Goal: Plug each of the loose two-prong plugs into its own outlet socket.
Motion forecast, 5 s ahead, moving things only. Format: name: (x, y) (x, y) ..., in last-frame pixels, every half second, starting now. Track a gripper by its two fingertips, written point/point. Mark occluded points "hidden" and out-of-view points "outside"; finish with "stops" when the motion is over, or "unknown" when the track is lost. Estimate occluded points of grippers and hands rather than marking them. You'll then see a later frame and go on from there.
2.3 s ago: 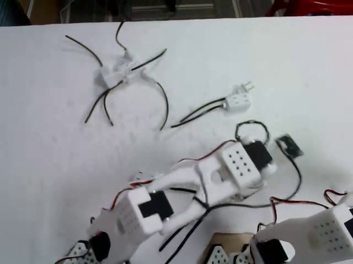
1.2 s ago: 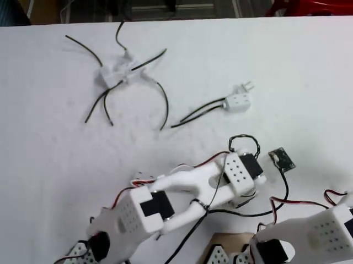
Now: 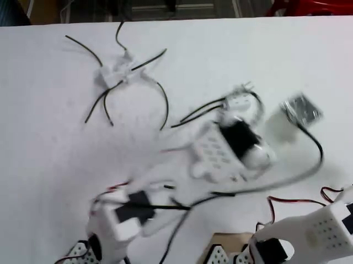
white plug with black cord: (227, 169) (190, 123) (174, 115) (171, 123) (164, 124) (163, 122) hidden (153, 112) hidden (162, 104) hidden
left gripper: (223, 163)/(232, 175) (186, 116)/(200, 125) (167, 111)/(188, 117) (165, 119)/(186, 124) (159, 118)/(181, 122) (159, 117)/(180, 121) (159, 117)/(180, 121) (150, 111)/(170, 115) (148, 109)/(167, 113) (151, 108)/(168, 111) (150, 111)/(167, 114)
right gripper: outside outside outside outside (203, 103)/(216, 84) (151, 132)/(158, 119) (148, 121)/(154, 109) (169, 109)/(177, 98) (147, 115)/(154, 103) (172, 89)/(179, 78) (148, 103)/(153, 94)

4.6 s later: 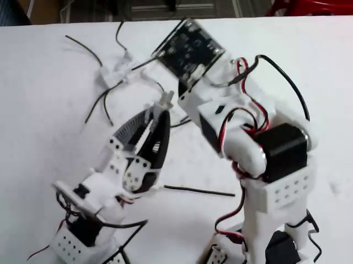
white plug with black cord: (162, 104) hidden (164, 118) (167, 120) (170, 117) (171, 110) (172, 104) hidden hidden hidden hidden
left gripper: (152, 107)/(168, 111) (149, 112)/(167, 114) (157, 112)/(175, 118) (162, 114)/(180, 122) (163, 112)/(179, 118) (162, 108)/(176, 111) (164, 101)/(178, 103) (143, 120)/(156, 123) (133, 146)/(145, 149) (133, 162)/(145, 166) (131, 169)/(143, 173)
right gripper: (180, 82)/(186, 71) (140, 108)/(145, 100) (156, 95)/(163, 82) (164, 99)/(171, 82) (188, 98)/(196, 82) (223, 91)/(231, 81) (253, 111)/(263, 104) (263, 157)/(274, 154) (265, 192)/(276, 193) (265, 202)/(276, 203) (265, 202)/(275, 203)

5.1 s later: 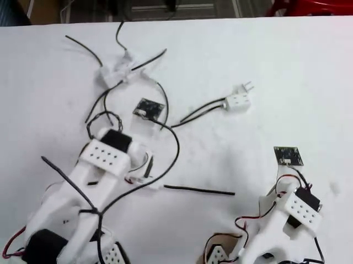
left gripper: (131, 170)/(142, 175) (133, 170)/(145, 174) (136, 170)/(148, 175) (133, 170)/(145, 174) (133, 171)/(145, 175) (136, 172)/(147, 176) (135, 171)/(153, 180) (121, 149)/(148, 155) (72, 128)/(102, 127) (48, 140)/(77, 136) (51, 153)/(78, 148)
right gripper: (265, 202)/(275, 203) (265, 202)/(275, 203) (265, 202)/(275, 203) (265, 202)/(275, 203) (265, 202)/(275, 203) (265, 202)/(275, 203) (265, 202)/(275, 203) (263, 202)/(274, 203) (253, 189)/(265, 186) (207, 191)/(218, 178) (166, 194)/(175, 177)

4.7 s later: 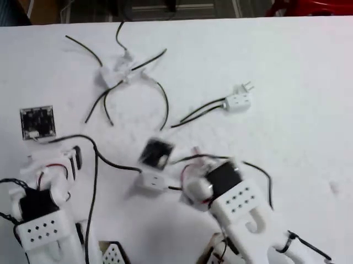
white plug with black cord: (143, 174) (136, 171) (131, 169) hidden hidden hidden (179, 70) stops
white outlet socket with black cord: (152, 182) (148, 182) (146, 182) hidden hidden (194, 66) (192, 66) (192, 68) stops
left gripper: (51, 151)/(78, 147) (52, 154)/(78, 149) (52, 156)/(78, 150) (52, 156)/(78, 150) (52, 156)/(78, 150) (52, 156)/(78, 150) (52, 156)/(78, 150) (83, 151)/(106, 152) (120, 145)/(142, 154) (183, 126)/(200, 144) (225, 112)/(237, 130)
right gripper: (181, 197)/(190, 179) (157, 192)/(164, 176) (144, 179)/(151, 164) (147, 151)/(155, 137) (172, 106)/(180, 92) (201, 73)/(210, 60) (226, 62)/(240, 52) outside outside outside outside

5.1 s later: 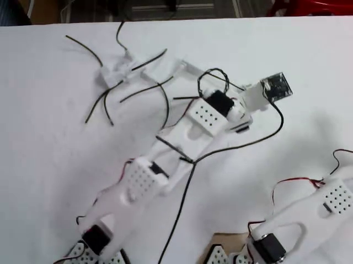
left gripper: (232, 109)/(243, 128) (236, 110)/(244, 127) (238, 102)/(248, 119) (240, 95)/(253, 110) (235, 96)/(247, 110) (227, 103)/(235, 116) (228, 107)/(233, 120) (240, 118)/(243, 135) (188, 91)/(197, 102) (168, 100)/(182, 112) (164, 97)/(176, 109)
right gripper: outside outside outside outside outside outside outside outside outside (245, 80)/(267, 88) (237, 92)/(256, 103)

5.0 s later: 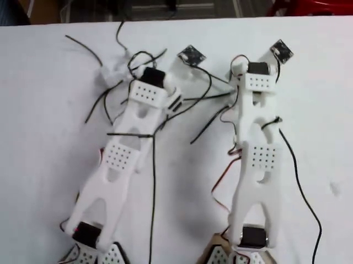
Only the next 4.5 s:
white plug with black cord: (179, 70) (179, 81) (190, 94) stops
white outlet socket with black cord: (193, 71) (194, 86) (205, 100) stops
white plug with black cord: (242, 90) (238, 94) (244, 93) (246, 99) (248, 104) (249, 109) stops
white outlet socket with black cord: (243, 100) (244, 103) (252, 110) (256, 111) (261, 112) (268, 112) (268, 112) (268, 112) (268, 112) (269, 116)
right gripper: (237, 92)/(256, 103) (233, 101)/(254, 103) (250, 84)/(269, 84) (251, 85)/(270, 84) (253, 86)/(271, 84) (261, 82)/(279, 81) (269, 100)/(286, 105) (262, 104)/(281, 113) (261, 103)/(278, 115) (263, 107)/(277, 119)

